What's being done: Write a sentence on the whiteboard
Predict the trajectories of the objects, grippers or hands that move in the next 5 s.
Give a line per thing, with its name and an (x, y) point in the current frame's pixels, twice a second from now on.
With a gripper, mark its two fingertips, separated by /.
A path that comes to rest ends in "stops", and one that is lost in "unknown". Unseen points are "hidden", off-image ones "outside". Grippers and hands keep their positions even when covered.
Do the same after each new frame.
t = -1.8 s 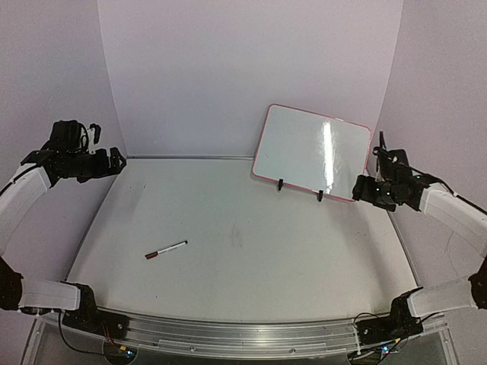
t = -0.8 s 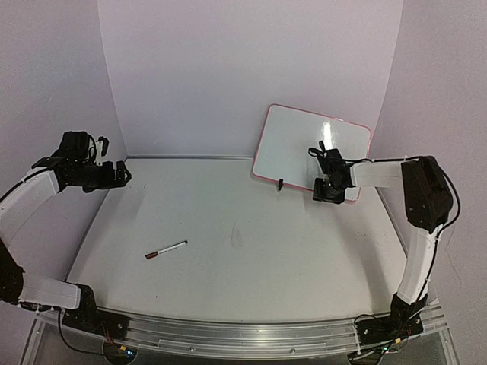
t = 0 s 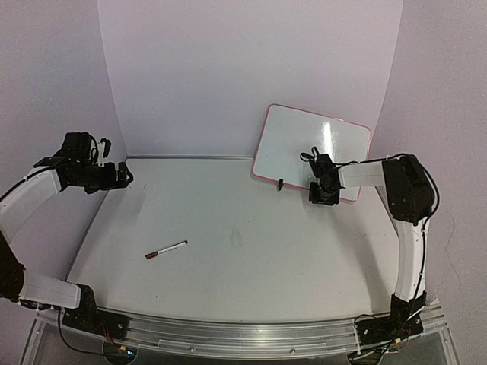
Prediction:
pink-framed whiteboard: (311, 152) (311, 152) (310, 152) (306, 158) (288, 172) (266, 188) (260, 193) stops
left gripper: (132, 178)/(127, 176) (134, 179)/(129, 177) (135, 181)/(130, 179) (136, 182)/(131, 180) (136, 182)/(131, 180) (136, 182)/(131, 180) (137, 184)/(132, 182) (151, 208)/(145, 205) (162, 235)/(154, 231) (163, 251)/(154, 247) (167, 257)/(159, 252)
right gripper: (313, 195)/(322, 194) (314, 194)/(320, 194) (314, 194)/(320, 193) (312, 202)/(317, 201) (301, 221)/(306, 219) (286, 238)/(292, 237) (281, 244)/(288, 243) (286, 242)/(293, 240) (296, 235)/(303, 231) (301, 229)/(306, 225) (302, 227)/(307, 224)

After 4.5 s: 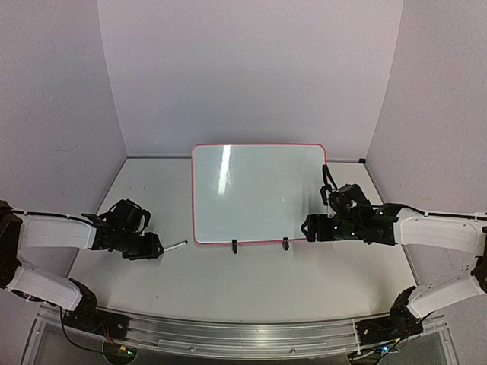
white marker: (168, 249) (171, 251) (174, 253) (175, 255) (175, 254) (187, 251) (220, 248) (252, 244) (269, 248) (276, 252) (278, 252)
red marker cap: hidden hidden hidden hidden hidden hidden hidden (243, 262) (249, 265) (255, 268) (256, 268)
left gripper: (163, 252)/(154, 248) (167, 257)/(159, 253) (170, 263)/(163, 257) (169, 266)/(164, 261) (170, 266)/(166, 263) (182, 266)/(178, 263) (210, 264)/(206, 261) (237, 263)/(235, 259) (253, 265)/(250, 261) (259, 268)/(257, 264) (260, 268)/(257, 263)
right gripper: (301, 229)/(306, 225) (302, 227)/(307, 224) (303, 226)/(308, 222) (304, 227)/(309, 223) (305, 226)/(311, 222) (303, 224)/(307, 219) (296, 223)/(295, 215) (289, 222)/(283, 212) (282, 236)/(275, 226) (276, 253)/(272, 246) (276, 258)/(273, 253)

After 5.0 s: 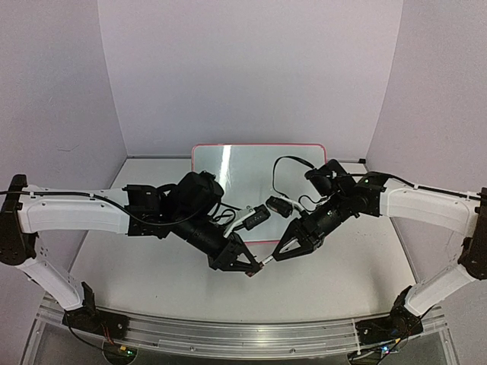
white marker: (278, 252) (283, 240) (286, 224) (287, 210) (291, 211) (295, 209) (304, 206) (317, 201) (320, 202) (318, 206) (318, 207)
red marker cap: (256, 269) (260, 252) (262, 230) (260, 212) (256, 214) (239, 207) hidden hidden hidden hidden (236, 304)
left gripper: (260, 269)/(257, 264) (255, 258)/(253, 253) (255, 242)/(253, 237) (264, 222)/(261, 218) (260, 216)/(259, 212) (243, 208)/(241, 204) (235, 226)/(233, 223) (240, 268)/(238, 264) (242, 285)/(240, 282) (239, 291)/(238, 286) (234, 284)/(233, 278)
right gripper: (275, 259)/(272, 254) (281, 244)/(279, 240) (284, 227)/(283, 223) (284, 212)/(284, 208) (287, 214)/(287, 210) (295, 211)/(295, 207) (303, 208)/(303, 205) (315, 203)/(316, 199) (317, 205)/(317, 201) (315, 208)/(315, 204) (315, 209)/(315, 205)

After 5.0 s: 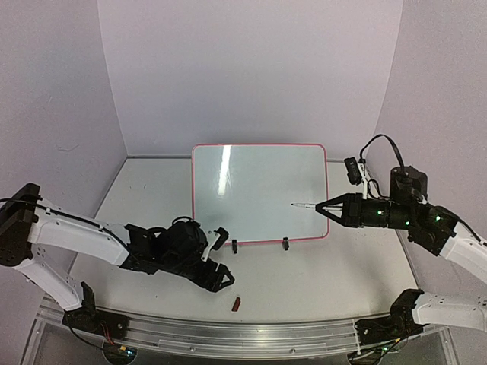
pink-framed whiteboard: (260, 193) (260, 193) (260, 193) (260, 193) (260, 194) (258, 196) (253, 198) (249, 197) stops
white marker: (318, 207) (318, 207) (318, 205) (316, 205) (313, 208) (304, 214) (288, 213) (260, 200) (228, 187) (212, 181) (208, 177)
left gripper: (234, 283)/(232, 278) (207, 214)/(205, 210) (198, 181)/(197, 177) (200, 165)/(198, 162) (199, 165)/(198, 162) (195, 173)/(194, 171) (191, 182)/(189, 180) (187, 187)/(186, 184) stops
right gripper: (315, 209)/(315, 205) (315, 209)/(315, 205) (315, 207)/(315, 203) (313, 207)/(313, 203) (310, 210)/(310, 206) (301, 216)/(301, 213) (285, 216)/(285, 212) (257, 202)/(257, 198) (225, 190)/(225, 186) (209, 183)/(209, 179) (204, 179)/(205, 175)

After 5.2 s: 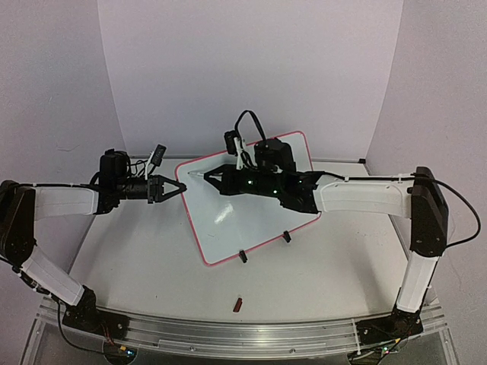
white marker: (207, 176) (208, 180) (212, 186) (210, 177) (206, 172) (209, 176) (210, 182) (212, 188) (212, 193) (216, 187) (227, 173)
right gripper: (203, 178)/(204, 174) (203, 182)/(204, 178) (208, 188)/(208, 184) (207, 180)/(208, 176) (203, 174)/(204, 170) (204, 179)/(205, 175) (206, 185)/(207, 181) (209, 191)/(209, 187) (209, 195)/(209, 192) (213, 189)/(213, 185) (224, 175)/(224, 171)

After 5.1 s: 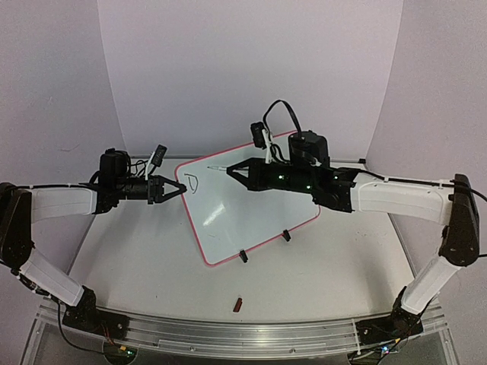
white marker: (229, 170) (221, 178) (220, 179) (221, 184) (222, 187) (223, 186) (226, 183) (231, 179) (233, 177) (229, 180) (229, 180)
right gripper: (226, 172)/(227, 168) (218, 180)/(219, 177) (217, 181)/(218, 177) (218, 186)/(218, 183) (219, 189)/(219, 185) (219, 188)/(220, 184) (222, 185)/(223, 182) (228, 182)/(228, 178) (229, 179)/(230, 176) (226, 182)/(226, 178) (226, 182)/(227, 179)

